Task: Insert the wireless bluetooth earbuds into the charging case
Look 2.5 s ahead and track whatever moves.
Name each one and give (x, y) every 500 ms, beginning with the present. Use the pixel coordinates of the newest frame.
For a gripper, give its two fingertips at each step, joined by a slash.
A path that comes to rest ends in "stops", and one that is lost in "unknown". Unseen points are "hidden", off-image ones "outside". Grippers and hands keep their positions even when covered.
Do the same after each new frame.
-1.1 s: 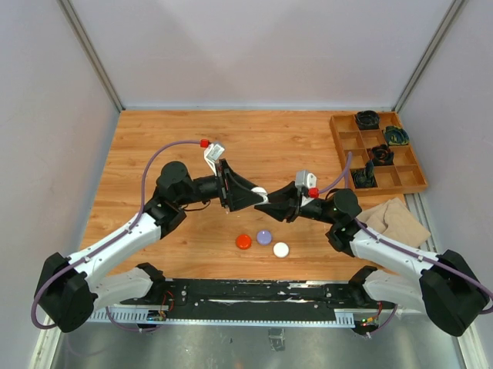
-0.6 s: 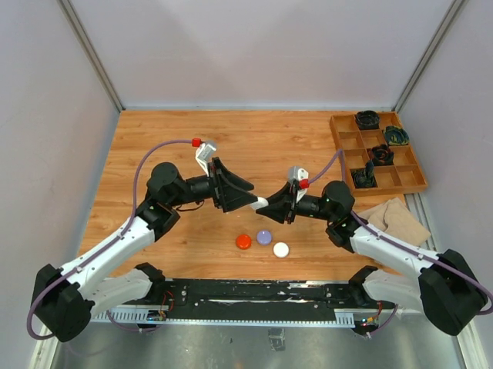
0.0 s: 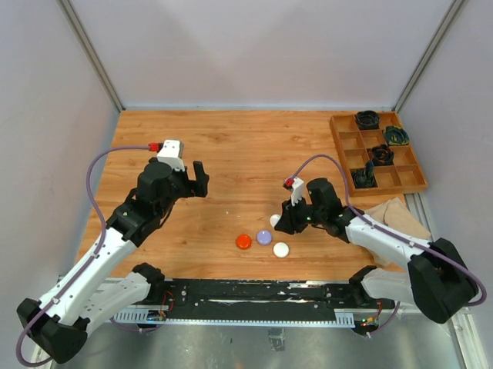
robot's left gripper: (179, 173)/(207, 175) (158, 180)/(185, 175) (148, 177)/(175, 172) (133, 181)/(160, 176) (138, 191)/(165, 187) (142, 190)/(169, 186)
robot's right gripper: (276, 227)/(279, 224) (276, 235)/(283, 232) (287, 222)/(308, 216) (336, 196)/(368, 195) (358, 199)/(393, 199) (357, 199)/(392, 198)

